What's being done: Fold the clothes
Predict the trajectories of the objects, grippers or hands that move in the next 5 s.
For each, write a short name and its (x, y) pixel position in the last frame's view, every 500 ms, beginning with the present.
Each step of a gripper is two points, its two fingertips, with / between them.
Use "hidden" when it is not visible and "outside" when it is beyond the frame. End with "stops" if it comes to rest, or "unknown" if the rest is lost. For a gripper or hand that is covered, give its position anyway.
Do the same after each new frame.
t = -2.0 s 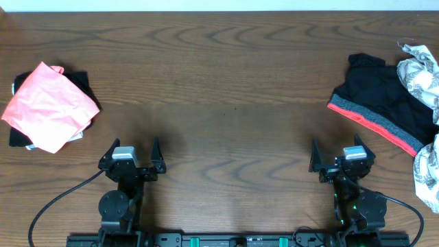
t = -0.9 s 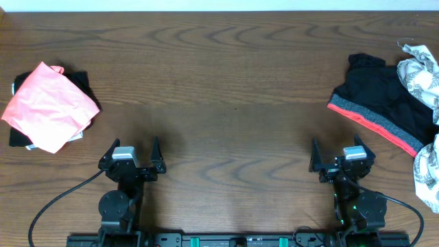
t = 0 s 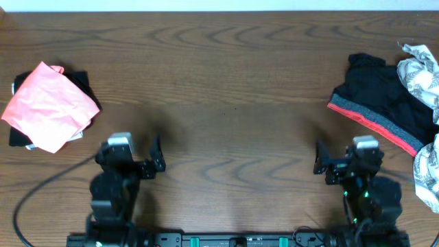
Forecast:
black leggings with red and grey waistband: (390, 103) (390, 103) (390, 103) (377, 102) (345, 100) (322, 98) (314, 99) stops
white leaf-print garment: (428, 120) (428, 120) (428, 120) (423, 119) (411, 118) (402, 116) (396, 115) (396, 116) (393, 113) (393, 114) (398, 129)
robot's left gripper: (123, 131)/(160, 131) (129, 127)/(165, 126) (138, 133)/(172, 131) (139, 133)/(172, 131) (139, 132)/(172, 131) (139, 132)/(172, 130) (139, 132)/(172, 130) (139, 129)/(173, 127) (139, 129)/(173, 127) (139, 129)/(172, 127) (145, 124)/(178, 123)
robot's right gripper: (319, 141)/(358, 137) (317, 106)/(349, 104) (345, 96)/(345, 96) (346, 102)/(346, 102) (313, 93)/(313, 93) (246, 96)/(246, 96) (246, 100)/(246, 100) (323, 96)/(336, 97) (351, 107)/(354, 108) outside outside

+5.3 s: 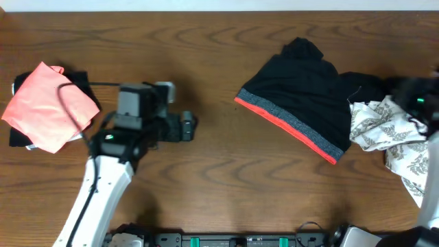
black leggings with red and grey waistband: (313, 99) (313, 99) (313, 99) (319, 100) (323, 101) (302, 96) (271, 88) stops
white leaf-print garment: (401, 139) (399, 140) (399, 140) (399, 140) (399, 140) (394, 140) (387, 140) stops
robot's left gripper: (168, 108)/(200, 113) (222, 92)/(248, 102) (231, 87)/(255, 94) (242, 91)/(260, 96) (260, 102)/(260, 102) (234, 86)/(234, 86) (169, 49)/(185, 46) (222, 98)/(243, 99) (235, 139)/(255, 134) (244, 139)/(252, 137) (248, 135)/(249, 135)
robot's right gripper: (399, 86)/(414, 98) (339, 98)/(360, 102) (339, 101)/(361, 105) stops

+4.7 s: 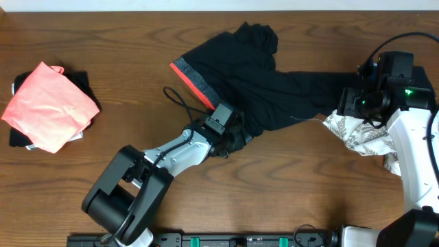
white leaf-print garment: (387, 140) (387, 140) (387, 140) (388, 140) (391, 140) (408, 153) stops
robot's left gripper: (245, 139)/(249, 137) (241, 135)/(242, 135) (187, 122)/(188, 121) (194, 118)/(195, 118) (197, 119)/(197, 119) (197, 119)/(197, 119) (196, 124)/(207, 120) (200, 127)/(221, 120) (220, 137)/(240, 129) (241, 140)/(245, 138) (233, 136)/(233, 136)
robot's right gripper: (339, 103)/(361, 107) (339, 103)/(361, 107) (338, 105)/(361, 109) (343, 114)/(343, 114) (371, 138)/(372, 139) (424, 178)/(426, 180) (413, 115)/(415, 119) (355, 86)/(365, 88) (338, 95)/(348, 97) stops

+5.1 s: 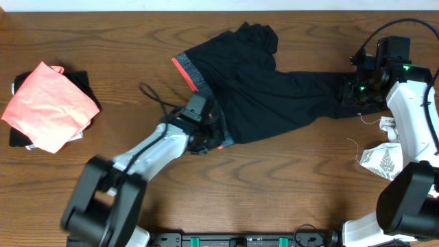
black leggings with red and grey waistband: (265, 91) (250, 99) (236, 107) (235, 108) (234, 108) (228, 113) (220, 116) (217, 117) stops
robot's left gripper: (226, 135)/(227, 135) (182, 130)/(182, 130) (137, 137)/(137, 136) (173, 129)/(174, 128) (186, 138)/(187, 138) (178, 153)/(178, 153) (150, 151)/(151, 151) (142, 152)/(142, 151) (141, 152)/(142, 151) (136, 146)/(138, 145) (138, 105)/(151, 101)
robot's right gripper: (338, 96)/(348, 97) (337, 99)/(347, 101) (341, 99)/(352, 100) (342, 99)/(355, 100) (342, 100)/(354, 102) (342, 101)/(354, 102) (340, 98)/(354, 100) (329, 122)/(339, 124) (337, 136)/(347, 139) (331, 119)/(345, 122) (283, 42)/(298, 39)

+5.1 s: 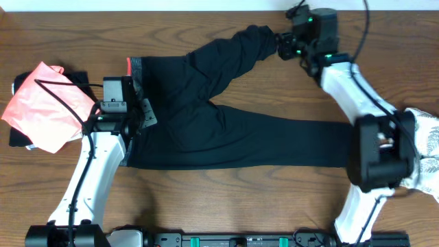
black leggings with red and grey waistband: (217, 119) (218, 119) (220, 118) (226, 115) (235, 112) (235, 112) (235, 112) (235, 112) (237, 112) (242, 112) (244, 112)
robot's right gripper: (275, 34)/(289, 30) (266, 52)/(276, 50) (288, 58)/(295, 57) (331, 71)/(338, 72) (356, 84)/(365, 85) (361, 71)/(380, 75) (363, 78)/(378, 86) (354, 81)/(365, 89) (358, 89)/(358, 89) (386, 75)/(394, 80) (381, 87)/(391, 93)

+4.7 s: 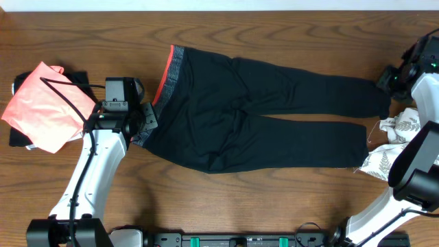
black leggings with red and grey waistband: (244, 112) (244, 112) (244, 112) (240, 111) (230, 109) (225, 110) (222, 111) stops
robot's left gripper: (142, 109)/(155, 106) (157, 80)/(169, 79) (201, 65)/(209, 68) (190, 70)/(196, 72) (160, 68)/(166, 69) (147, 71)/(154, 70) (142, 82)/(163, 78) (127, 106)/(159, 99) (126, 143)/(157, 133) (120, 148)/(151, 138) (123, 160)/(153, 149)
robot's right gripper: (382, 85)/(391, 90) (373, 87)/(380, 90) (349, 88)/(355, 89) (353, 78)/(359, 80) (354, 78)/(360, 80) (350, 79)/(365, 82) (341, 103)/(353, 106) (354, 110)/(373, 116) (344, 139)/(361, 148) (335, 153)/(351, 161) (335, 152)/(351, 160)

